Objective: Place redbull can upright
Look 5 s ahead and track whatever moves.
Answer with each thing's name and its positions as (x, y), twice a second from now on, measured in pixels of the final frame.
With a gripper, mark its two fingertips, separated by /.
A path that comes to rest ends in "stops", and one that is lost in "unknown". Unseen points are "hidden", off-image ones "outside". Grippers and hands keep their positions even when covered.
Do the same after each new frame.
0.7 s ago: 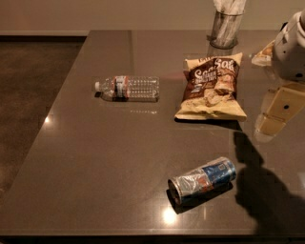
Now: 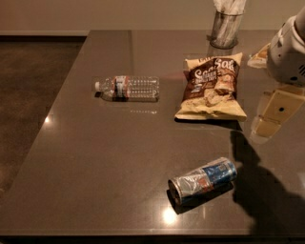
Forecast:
blue and silver Red Bull can: (202, 181) (202, 181) (202, 181) (202, 181) (202, 181) (202, 181) (202, 181) (202, 181) (201, 180) (201, 174) (204, 153)
robot gripper: (248, 63)/(255, 140) (238, 69)/(250, 146) (224, 81)/(246, 163) (208, 97)/(240, 184) (196, 110)/(231, 197) (186, 120)/(223, 208) (173, 129)/(213, 221) (167, 137)/(209, 225) (168, 152)/(197, 212) (173, 160)/(188, 191) (179, 138)/(189, 166)

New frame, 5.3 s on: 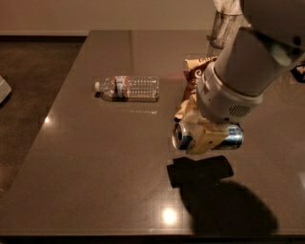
blue and silver Red Bull can: (208, 136) (204, 126) (200, 121) (197, 118) (195, 119) (195, 119) (197, 122) (200, 125) (203, 128) stops
robot gripper: (183, 120)/(190, 148) (186, 106)/(184, 134) (187, 100)/(180, 124) (187, 98)/(178, 117) (188, 99)/(178, 116) (192, 99)/(181, 117) (196, 102)/(185, 121) (201, 107)/(189, 125) (203, 111)/(192, 128) (205, 114)/(192, 130) (208, 107)/(193, 138)

